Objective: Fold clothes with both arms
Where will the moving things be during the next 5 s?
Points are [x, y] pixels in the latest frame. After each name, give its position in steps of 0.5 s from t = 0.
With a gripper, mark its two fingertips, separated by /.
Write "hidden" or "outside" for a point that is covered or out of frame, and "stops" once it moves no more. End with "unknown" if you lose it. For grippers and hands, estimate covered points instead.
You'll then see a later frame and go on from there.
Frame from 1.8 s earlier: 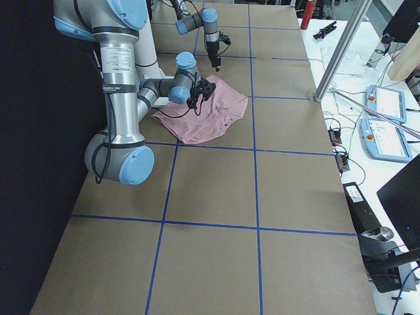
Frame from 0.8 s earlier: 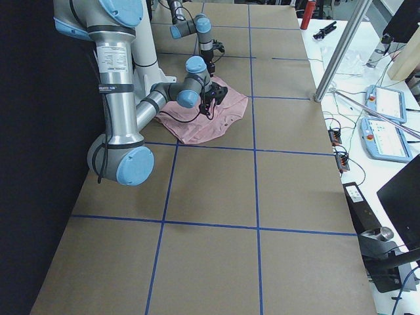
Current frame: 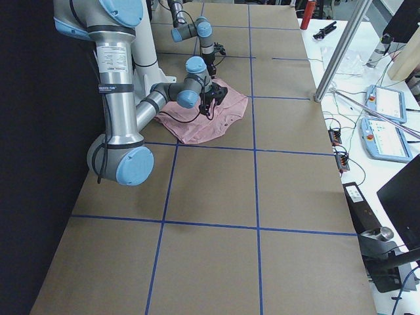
pink shirt: [205, 112] [205, 112] [217, 105] [228, 99] [233, 96] [238, 94] [241, 92] stops
robot's left gripper: [211, 77]/[213, 79] [212, 77]/[213, 77] [228, 72]/[228, 72] [262, 72]/[262, 72] [277, 70]/[277, 70] [264, 61]/[267, 62] stops
robot's right gripper: [218, 102]/[209, 115] [218, 102]/[209, 115] [218, 101]/[210, 115] [219, 100]/[211, 114] [223, 93]/[215, 107] [214, 85]/[206, 97] [210, 91]/[201, 100] [208, 96]/[199, 104] [207, 97]/[200, 104] [208, 97]/[201, 103] [206, 100]/[205, 101]

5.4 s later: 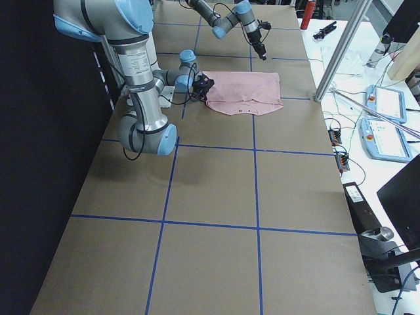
pink shirt: [242, 92] [241, 93] [240, 93] [239, 94] [238, 94] [238, 94] [238, 94] [238, 94] [236, 95] [229, 97] [222, 99]
robot's left gripper: [262, 60]/[265, 61] [252, 61]/[255, 62] [219, 66]/[223, 67] [201, 71]/[205, 74] [194, 73]/[198, 77] [195, 74]/[199, 77] [196, 74]/[199, 77] [196, 75]/[198, 78] [197, 76]/[197, 76] [196, 73]/[196, 73] [199, 66]/[199, 66]
robot's right gripper: [206, 100]/[206, 100] [206, 98]/[205, 99] [202, 98]/[202, 99] [201, 98]/[201, 98] [201, 98]/[201, 98] [201, 98]/[201, 99] [201, 98]/[201, 98] [201, 98]/[201, 98] [201, 98]/[201, 99] [197, 97]/[196, 97] [188, 93]/[188, 94]

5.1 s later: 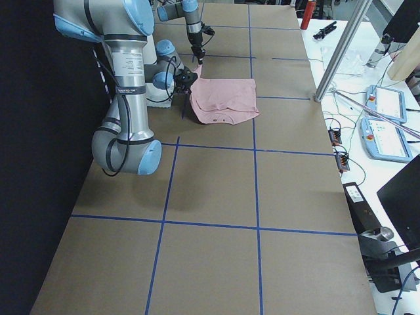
pink shirt: [221, 100] [229, 100] [235, 100] [239, 99] stops
robot's left gripper: [202, 65]/[202, 65] [228, 63]/[228, 63] [240, 67]/[240, 67] [257, 69]/[257, 69] [265, 66]/[267, 68] [263, 45]/[264, 48] [263, 18]/[262, 21] outside outside outside outside
robot's right gripper: [192, 93]/[192, 93] [228, 90]/[228, 90] [244, 93]/[243, 94] [259, 101]/[258, 102] [279, 104]/[274, 113] [285, 122]/[281, 137] [290, 155]/[291, 173] [285, 173]/[290, 194] [274, 176]/[279, 198] [270, 176]/[274, 198] [264, 176]/[268, 198]

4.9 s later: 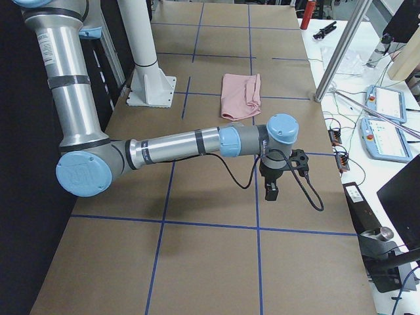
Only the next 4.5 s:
robot's right gripper: [264, 177]/[268, 198] [259, 174]/[263, 195] [256, 178]/[259, 199] [256, 178]/[259, 199] [256, 177]/[259, 199] [254, 180]/[256, 201] [249, 185]/[251, 207] [244, 188]/[246, 210] stops

